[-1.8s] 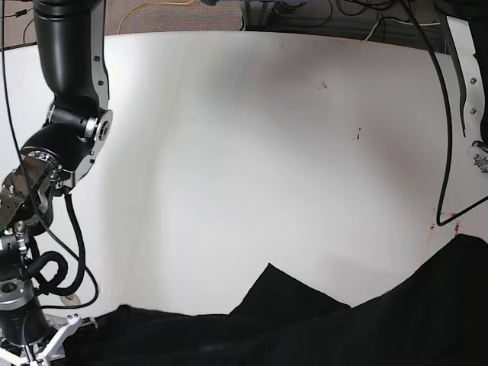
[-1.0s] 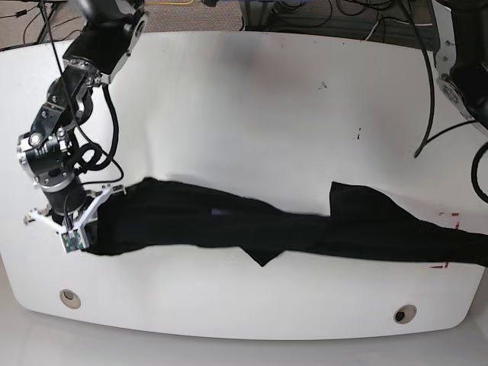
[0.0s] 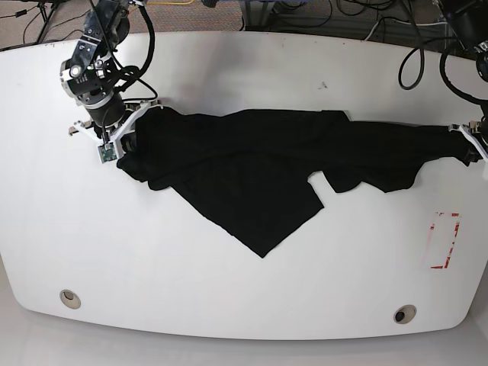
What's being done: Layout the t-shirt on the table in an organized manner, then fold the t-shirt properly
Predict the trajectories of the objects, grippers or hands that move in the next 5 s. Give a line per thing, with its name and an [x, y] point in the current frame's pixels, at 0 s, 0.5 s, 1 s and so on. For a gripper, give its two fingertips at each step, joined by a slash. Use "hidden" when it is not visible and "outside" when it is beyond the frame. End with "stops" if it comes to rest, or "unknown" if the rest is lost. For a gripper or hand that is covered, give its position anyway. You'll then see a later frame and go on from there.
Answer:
black t-shirt: [268, 162] [274, 157] [279, 153] [279, 153] [279, 153] [279, 153] [281, 153] [285, 153] [286, 152] [282, 151] [274, 181]
robot's left gripper: [469, 163]/[468, 162] [475, 147]/[474, 147] [476, 133]/[475, 133] [476, 134]/[475, 134] [476, 136]/[475, 135] [476, 136]/[475, 135] [476, 136]/[475, 135] [477, 143]/[476, 142] [476, 144]/[475, 143] [468, 167]/[467, 167] [469, 227]/[468, 227]
robot's right gripper: [134, 152]/[132, 152] [142, 127]/[140, 127] [151, 119]/[136, 122] [159, 137]/[118, 146] [175, 188]/[136, 197] [201, 194]/[167, 205] [227, 186]/[194, 201] [235, 185]/[205, 199] [223, 194]/[222, 195] [204, 199]/[203, 200] [171, 239]/[169, 240]

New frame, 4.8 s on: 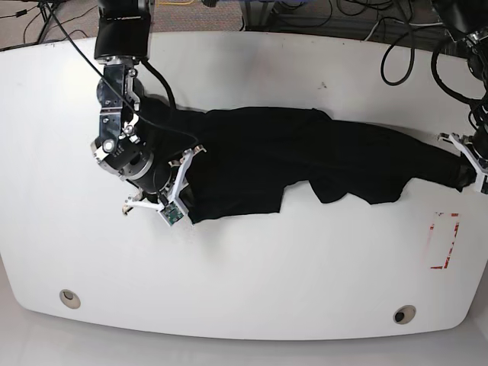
black t-shirt: [281, 159] [287, 223] [301, 288] [285, 337] [273, 295] [261, 232] [258, 200] [259, 188] stops
robot's left gripper: [461, 189]/[460, 188] outside outside outside outside [466, 224]/[465, 223] [449, 157]/[448, 157] [447, 144]/[446, 144] [443, 152]/[442, 152] [438, 166]/[437, 165] [436, 171]/[435, 171]
robot's right gripper: [190, 208]/[188, 209] [142, 285]/[140, 286] outside outside [19, 362]/[17, 363] [74, 205]/[73, 205] [108, 144]/[106, 145] [109, 131]/[108, 131] [110, 142]/[109, 142] [109, 144]/[108, 144] [107, 152]/[101, 154]

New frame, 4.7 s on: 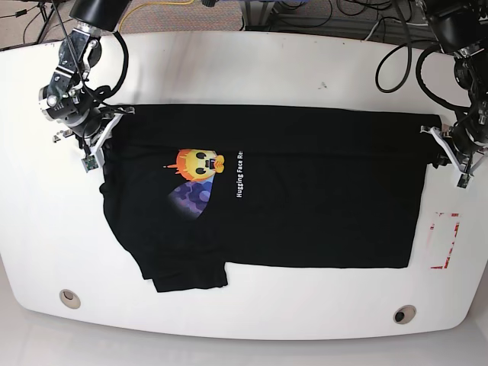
black t-shirt: [259, 189] [259, 188] [259, 188] [259, 188] [259, 188] [257, 188] [254, 188] [254, 188] [255, 178] [256, 162] [256, 144]
robot's left gripper: [438, 166]/[437, 165] [441, 176]/[426, 171] [459, 198]/[435, 190] [470, 175]/[446, 170] [469, 170]/[446, 165] [457, 159]/[434, 154] [435, 146]/[412, 141] [417, 138]/[407, 135] [415, 128]/[412, 127] [417, 98]/[415, 97] [417, 82]/[414, 80]
robot's right gripper: [109, 147]/[108, 147] [117, 150]/[89, 157] [111, 154]/[68, 166] [109, 134]/[68, 140] [120, 132]/[82, 134] [114, 134]/[97, 135] [111, 135]/[105, 135] [113, 135]/[107, 135] [111, 130]/[106, 130] [104, 93]/[99, 94] [100, 70]/[94, 71]

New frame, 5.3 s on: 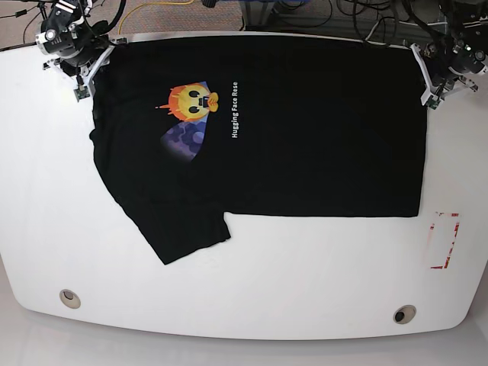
robot's left gripper: [423, 83]/[420, 81] [438, 111]/[417, 99] [464, 163]/[440, 153] [468, 207]/[445, 201] [455, 221]/[434, 217] [450, 211]/[430, 208] [451, 209]/[432, 210] [442, 207]/[423, 210] [429, 209]/[410, 210] [412, 211]/[406, 212] [405, 215]/[404, 215]
robot's right gripper: [102, 70]/[91, 72] [100, 80]/[58, 88] [100, 128]/[57, 136] [124, 180]/[84, 187] [132, 207]/[97, 209] [143, 205]/[110, 205] [147, 203]/[137, 204] [144, 202]/[142, 202] stops

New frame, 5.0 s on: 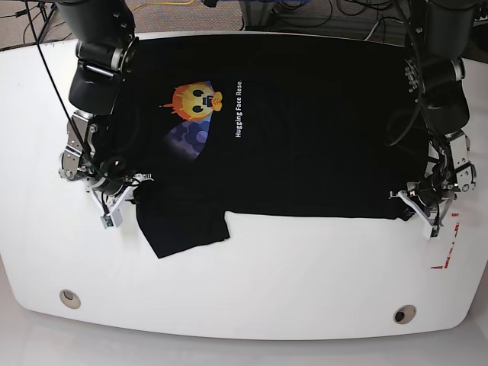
black t-shirt: [259, 133] [258, 143] [259, 130] [259, 116] [258, 103] [259, 98] stops
robot's left gripper: [405, 215]/[404, 215] [406, 233]/[406, 233] [429, 217]/[429, 216] [442, 183]/[441, 183] [440, 147]/[439, 147] [437, 128]/[437, 128] [435, 126]/[426, 121] [447, 135]/[424, 124] [458, 142]/[435, 132] stops
robot's right gripper: [142, 203]/[140, 203] [121, 216]/[119, 216] [108, 199]/[106, 200] [96, 162]/[94, 163] [99, 137]/[97, 137] [104, 116]/[102, 117] [115, 104]/[91, 110] [124, 126]/[88, 135] [147, 152]/[115, 156] [158, 150]/[128, 155] [144, 149]/[143, 150]

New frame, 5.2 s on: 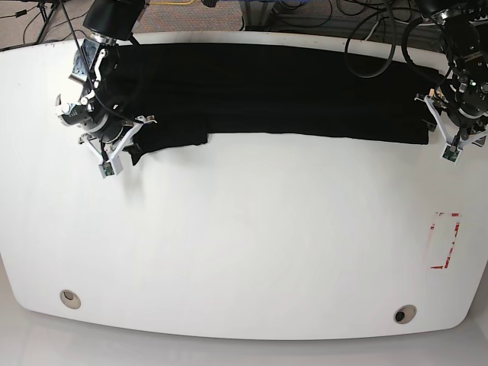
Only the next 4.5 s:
black t-shirt: [259, 95] [259, 94] [259, 93] [259, 93] [259, 93] [259, 93] [259, 93] [258, 108] [246, 142] [241, 145]
robot's left gripper: [455, 142]/[432, 132] [450, 142]/[427, 132] [446, 143]/[423, 132] [443, 143]/[421, 132] [443, 143]/[421, 131] [439, 141]/[415, 133] [430, 118]/[420, 115] [412, 115]/[406, 114] [395, 149]/[389, 147] [395, 153]/[389, 151]
robot's right gripper: [138, 156]/[137, 156] [135, 143]/[134, 143] [178, 107]/[177, 108] [187, 83]/[174, 93] [191, 66]/[167, 84] [154, 89]/[139, 98] [136, 83]/[127, 87] [134, 102]/[125, 105] [121, 134]/[112, 136] [108, 135]/[99, 136]

